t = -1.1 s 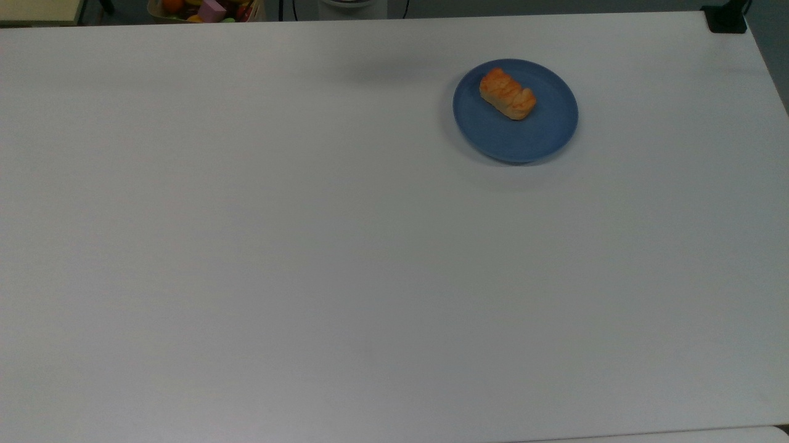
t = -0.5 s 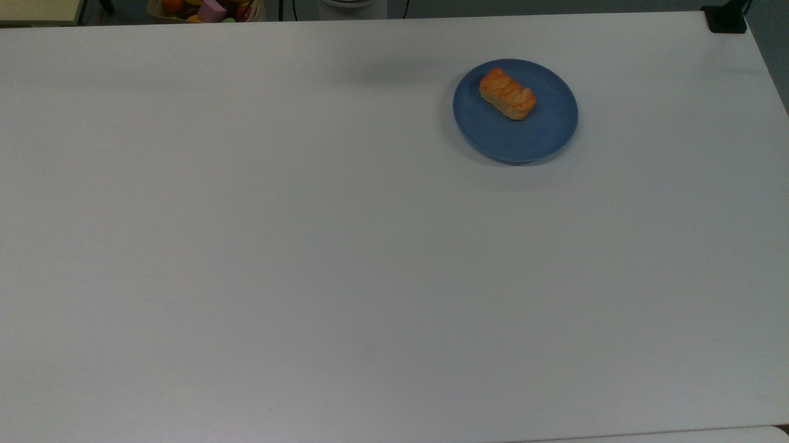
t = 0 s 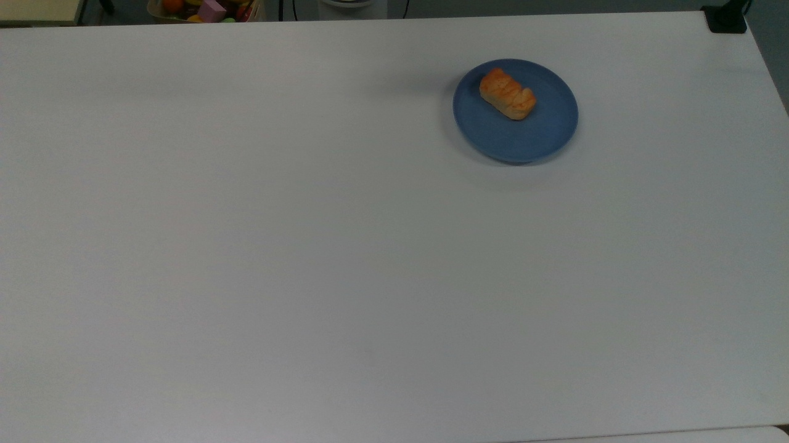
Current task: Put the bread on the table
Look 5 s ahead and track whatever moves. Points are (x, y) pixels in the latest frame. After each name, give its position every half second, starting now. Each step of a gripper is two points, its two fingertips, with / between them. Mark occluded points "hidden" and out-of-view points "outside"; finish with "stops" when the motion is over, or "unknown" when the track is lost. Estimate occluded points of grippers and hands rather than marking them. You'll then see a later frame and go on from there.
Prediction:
golden bread roll: (508, 94) (508, 94) (508, 94) (508, 94) (509, 94) (511, 93) (514, 82) (506, 57) (449, 71) (384, 97) (367, 121)
black two-finger gripper: outside (462, 53)/(519, 34) (479, 74)/(529, 53) (492, 94)/(534, 70) (494, 102)/(529, 83) (503, 99)/(519, 89) (507, 85)/(521, 77) (498, 56)/(514, 48) (439, 66)/(456, 62) (374, 92)/(391, 93) (355, 120)/(375, 121)

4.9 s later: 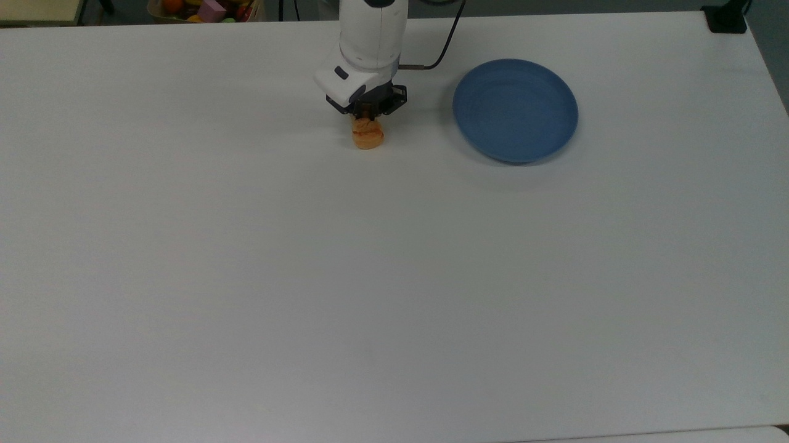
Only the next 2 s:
black two-finger gripper: (357, 119)/(374, 121) (337, 123)/(382, 123) (332, 119)/(386, 121) (322, 93)/(383, 97) (268, 26)/(339, 36)

